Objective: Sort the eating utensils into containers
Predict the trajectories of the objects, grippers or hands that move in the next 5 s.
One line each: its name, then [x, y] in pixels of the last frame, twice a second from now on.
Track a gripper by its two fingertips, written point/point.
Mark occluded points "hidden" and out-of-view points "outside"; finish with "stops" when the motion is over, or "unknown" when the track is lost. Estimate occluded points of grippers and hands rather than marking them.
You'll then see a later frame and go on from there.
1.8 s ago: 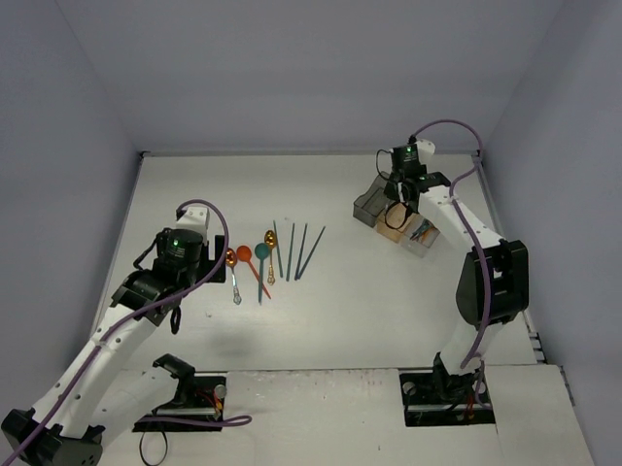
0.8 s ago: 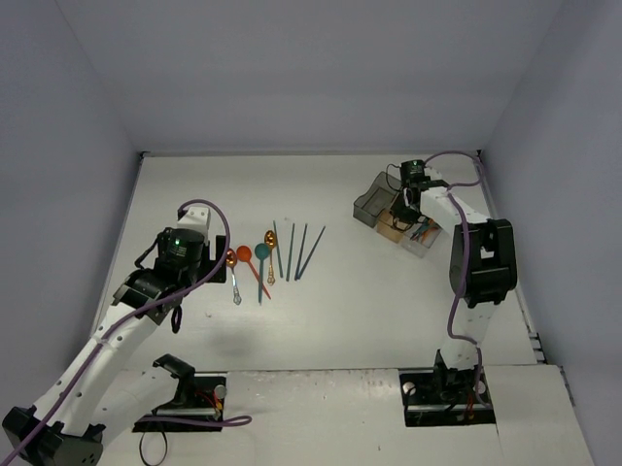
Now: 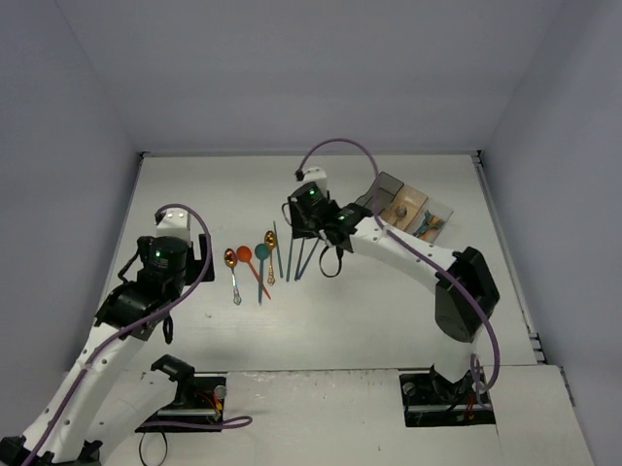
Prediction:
gold spoon: [270, 255] [270, 255] [270, 255] [280, 252] [294, 239] [348, 214] [395, 208] [401, 215] stops
teal chopstick: [278, 249] [278, 249] [278, 249] hidden [304, 244] stops
teal chopstick: [291, 251] [291, 251] [291, 251] [294, 251] [302, 250] [307, 249] stops
robot's left gripper: [167, 260]/[205, 258] [149, 267]/[187, 261] [150, 268]/[189, 262] [151, 268]/[189, 262] [151, 268]/[189, 262] [151, 268]/[189, 262] [156, 268]/[194, 263] [160, 268]/[198, 264] [187, 275]/[221, 272] [214, 282]/[238, 277] [227, 272]/[236, 270]
robot's right gripper: [297, 226]/[314, 223] [266, 258]/[274, 254] [269, 261]/[276, 259] [272, 256]/[276, 255] [300, 243]/[302, 243] [354, 194]/[357, 194] [400, 210]/[403, 211] [394, 208]/[400, 212] [399, 186]/[411, 192] [405, 201]/[419, 206] [407, 210]/[421, 214]

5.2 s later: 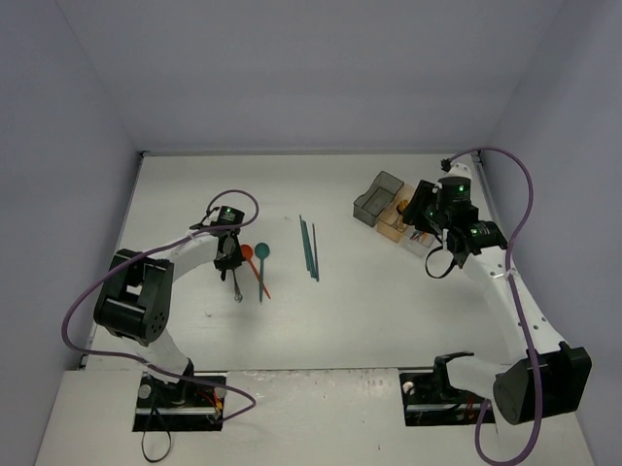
gold spoon with silver handle: [233, 273] [234, 240] [243, 234] [250, 233] [261, 233] [338, 201] [413, 203] [402, 211] stops
robot's left gripper: [232, 267]/[234, 266] [230, 244]/[233, 243] [239, 228]/[241, 226] [246, 226]/[248, 225] [241, 231]/[256, 223] [212, 231]/[239, 223] [183, 257]/[213, 253] [182, 265]/[211, 263] [182, 265]/[212, 263] [181, 265]/[211, 262] [159, 263]/[193, 257]
robot's right gripper: [404, 212]/[418, 217] [327, 235]/[348, 231] [259, 249]/[278, 241] [248, 255]/[255, 252] [261, 252]/[264, 251] [337, 213]/[340, 214] [396, 210]/[397, 212] [392, 217]/[394, 220] [389, 206]/[398, 220] [336, 202]/[353, 208] [276, 256]/[293, 250]

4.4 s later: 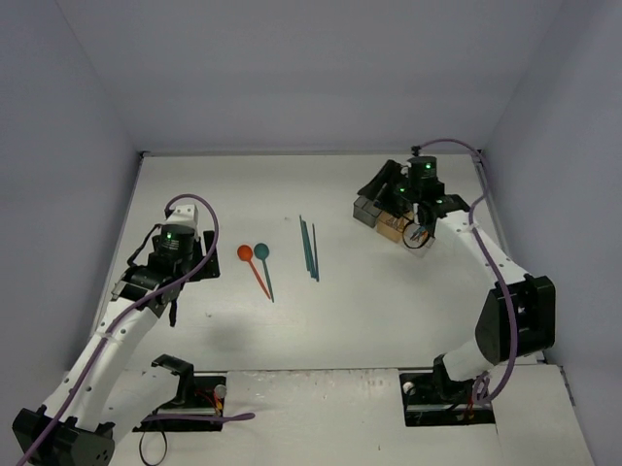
teal plastic spoon: [265, 269] [265, 269] [266, 269] [272, 266] [327, 230] [409, 205] [403, 212] stops
robot's left gripper: [182, 265]/[211, 262] [167, 263]/[198, 258] [147, 267]/[186, 258] [149, 268]/[188, 259] [148, 268]/[191, 259] [150, 267]/[193, 259] [151, 267]/[193, 259] [151, 267]/[193, 259] [144, 268]/[187, 258] stops
robot's right gripper: [359, 193]/[374, 203] [283, 251]/[301, 246] [260, 267]/[275, 259] [269, 263]/[272, 261] [328, 208]/[332, 207] [403, 199]/[406, 201] [392, 197]/[408, 203] [292, 225]/[325, 215] [248, 280]/[273, 262] [246, 277]/[258, 267] [246, 270]/[249, 268]

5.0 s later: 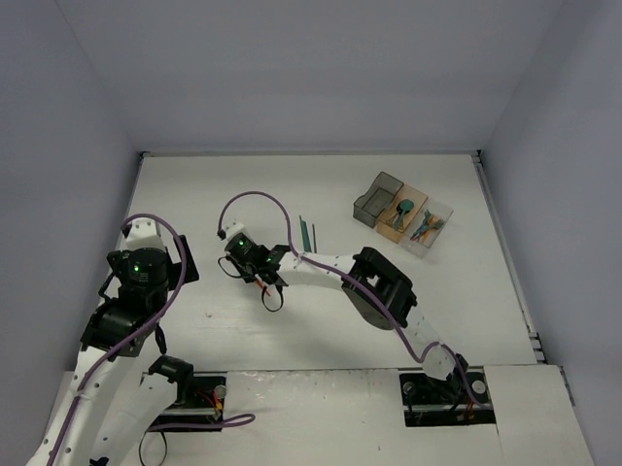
orange plastic spoon: [249, 270] [290, 237] [387, 212] [401, 209] stops
blue chopstick: [316, 252] [316, 252] [316, 252] [316, 252] [316, 252] [316, 252] [319, 252] [322, 246] [341, 212] [362, 206] [378, 202]
robot's right gripper: [246, 270]/[249, 268] [280, 233]/[283, 232] [396, 197]/[400, 199] [393, 204]/[406, 209] [332, 208]/[362, 207] [313, 243]/[332, 239] [316, 249]/[325, 247] [320, 248]/[322, 248] [356, 196]/[359, 197] [377, 195]/[380, 196] [368, 189]/[382, 196]

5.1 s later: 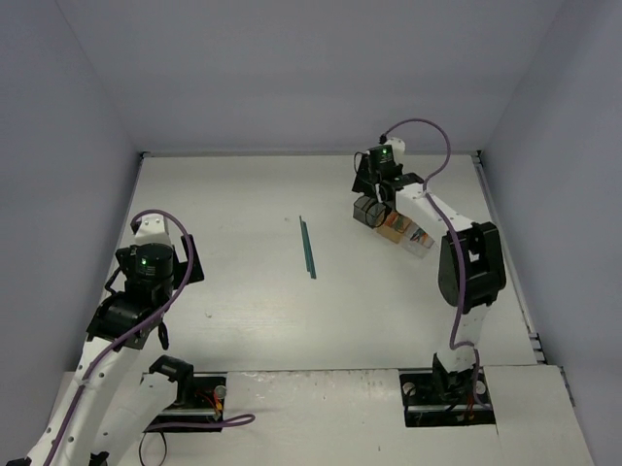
blue chopstick: [310, 250] [310, 250] [310, 250] [310, 250] [310, 250] [317, 250] [324, 253] [326, 249] [359, 194] [373, 200] hidden
robot's right gripper: [358, 187]/[377, 191] [321, 229]/[343, 224] [306, 251]/[324, 244] [307, 242]/[323, 237] [309, 241]/[324, 237] [314, 243]/[324, 240] [322, 255]/[328, 253] [326, 252]/[329, 251] [373, 180]/[376, 180] [373, 199]/[379, 202] [336, 190]/[355, 190]

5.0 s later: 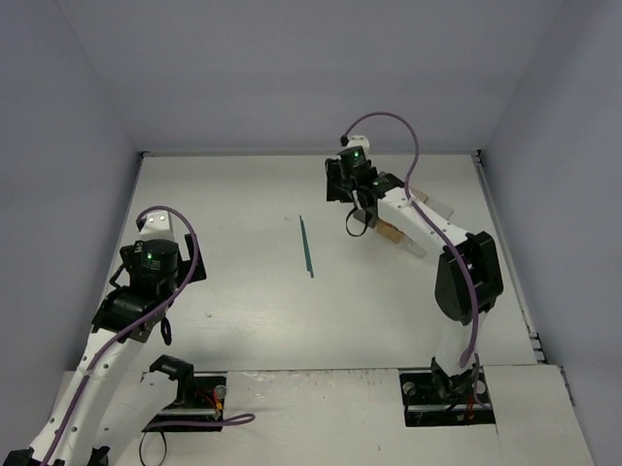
teal chopstick: [307, 249] [307, 249] [307, 249] [307, 249] [307, 249] [313, 250] [321, 251] [323, 252] [340, 226] [367, 206] [375, 204]
robot's right gripper: [333, 192]/[352, 192] [311, 231]/[333, 226] [304, 245]/[324, 239] [305, 242]/[325, 237] [305, 243]/[324, 238] [314, 243]/[332, 239] [317, 247]/[331, 243] [320, 252]/[324, 251] [336, 239]/[338, 239] [381, 180]/[383, 181] [370, 194]/[379, 198]

